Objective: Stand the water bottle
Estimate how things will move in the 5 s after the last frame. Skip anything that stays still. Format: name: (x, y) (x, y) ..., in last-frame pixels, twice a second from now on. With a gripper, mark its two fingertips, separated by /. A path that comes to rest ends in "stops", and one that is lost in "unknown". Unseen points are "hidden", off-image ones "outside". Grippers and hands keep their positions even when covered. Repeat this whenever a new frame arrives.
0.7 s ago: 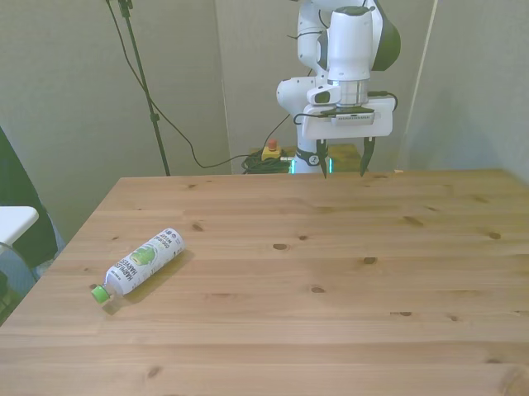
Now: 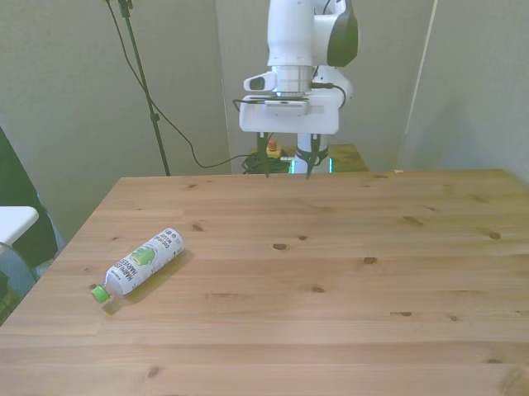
white bottle with green cap: (142, 263) (142, 263) (142, 263) (142, 263) (142, 263) (142, 263) (144, 263) (150, 264) (170, 249) (206, 252) (247, 260)
gripper: (269, 174)/(306, 176) (200, 179)/(237, 186) (127, 206)/(158, 218) (88, 250)/(116, 269) (93, 283)/(119, 304) (98, 287)/(124, 308) (100, 291)/(115, 305) (109, 294)/(115, 300) (118, 251)/(126, 257) (185, 226)/(196, 232) (228, 220)/(239, 225)

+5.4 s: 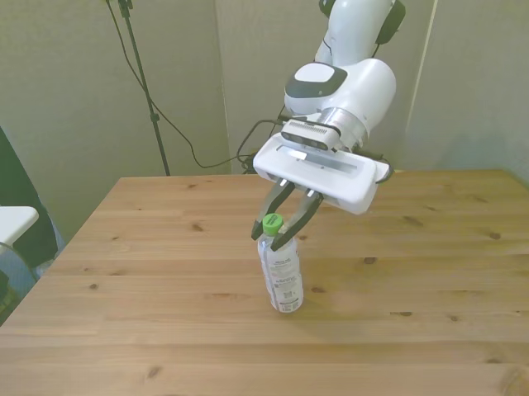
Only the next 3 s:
gripper: (263, 238)/(275, 244) (258, 243)/(269, 250) (256, 242)/(275, 253) (255, 216)/(289, 230) (263, 181)/(307, 191) (286, 169)/(327, 169) (294, 176)/(333, 170)

